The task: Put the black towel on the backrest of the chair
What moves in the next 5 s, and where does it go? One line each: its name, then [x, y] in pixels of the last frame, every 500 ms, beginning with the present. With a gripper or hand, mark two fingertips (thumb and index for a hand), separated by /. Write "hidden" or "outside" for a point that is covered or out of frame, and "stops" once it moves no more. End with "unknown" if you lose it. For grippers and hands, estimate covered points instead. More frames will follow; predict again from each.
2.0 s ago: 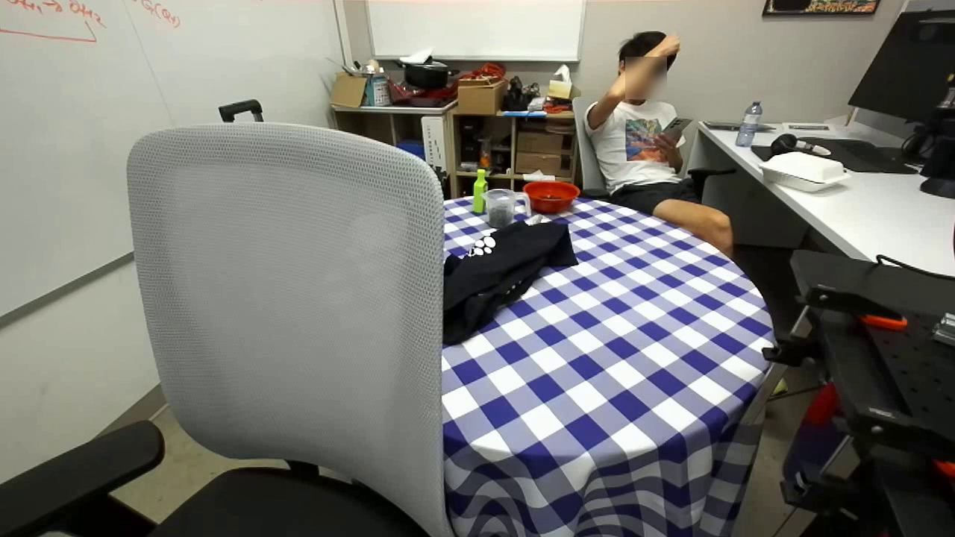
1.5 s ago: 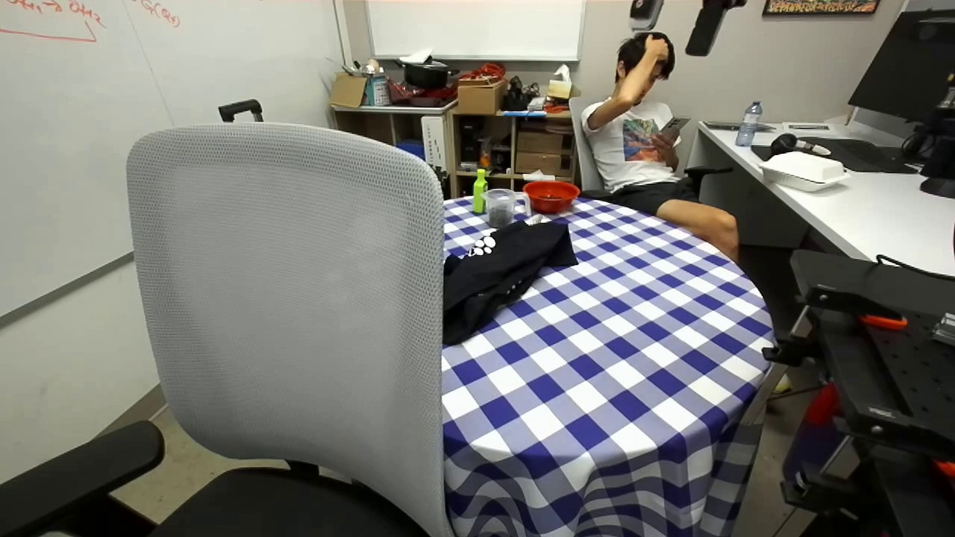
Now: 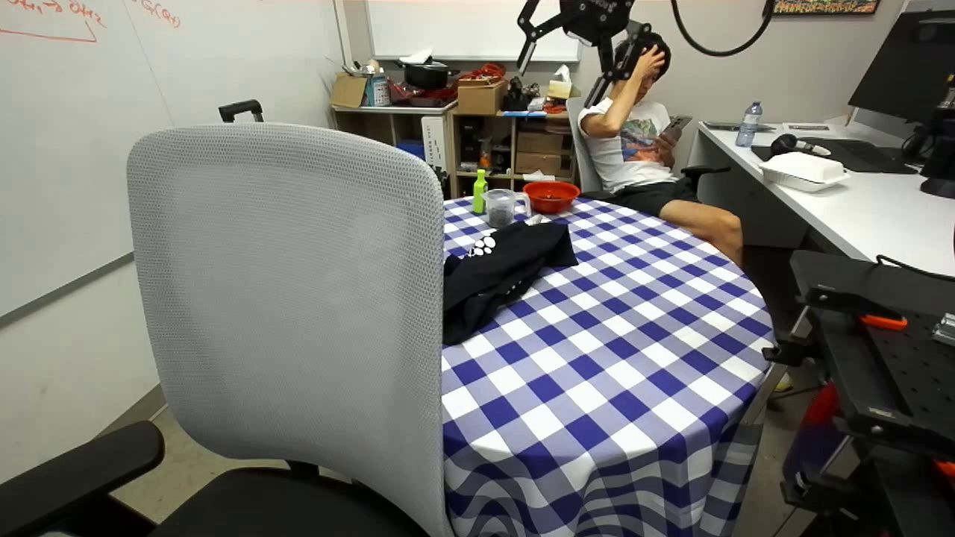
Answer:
human hand on the left: [645, 55]/[657, 45] [644, 71]/[655, 60] [643, 81]/[654, 69] outside outside outside [610, 90]/[616, 84] [612, 92]/[618, 84] outside outside outside
gripper: [583, 107]/[522, 78] [541, 137]/[498, 103] [539, 171]/[513, 138] [529, 214]/[510, 181] [521, 240]/[498, 210] [515, 233]/[488, 208] [514, 247]/[485, 225] [519, 271]/[488, 251] [517, 287]/[496, 274] [506, 285]/[502, 283] [511, 292]/[496, 282]

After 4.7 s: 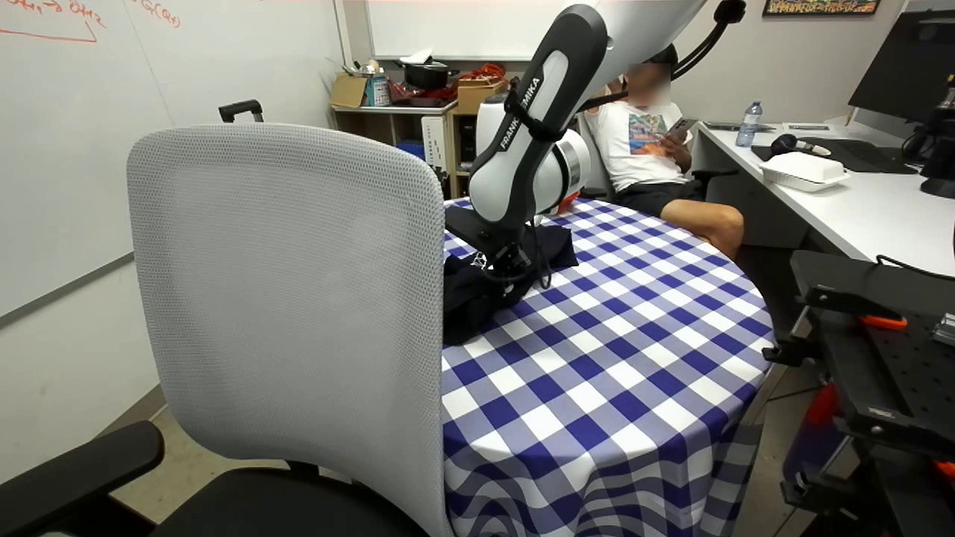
black towel with white print: [494, 277] [494, 277] [493, 276] [491, 272] [484, 262] [461, 231] [416, 187] [353, 131] [276, 99] [206, 90] [204, 133]
human hand on the left: outside outside outside outside outside outside [622, 99]/[631, 95] [658, 125]/[673, 135] stops
gripper: [506, 286]/[502, 284] [513, 294]/[493, 279] [506, 283]/[483, 265] [493, 272]/[484, 265] [473, 246]/[471, 244] [423, 148]/[422, 146] [373, 67]/[372, 65] outside outside outside [53, 19]/[30, 4]

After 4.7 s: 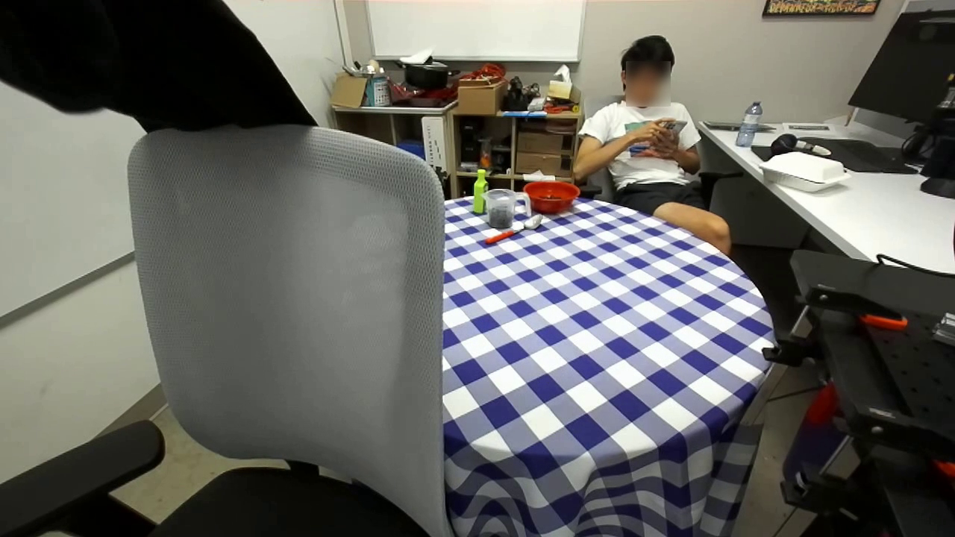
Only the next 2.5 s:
black towel with white print: [182, 87] [215, 157] [248, 227] stops
gripper: outside [83, 50]/[28, 16] [187, 12]/outside outside [546, 45]/[481, 44] [633, 102]/[586, 106]

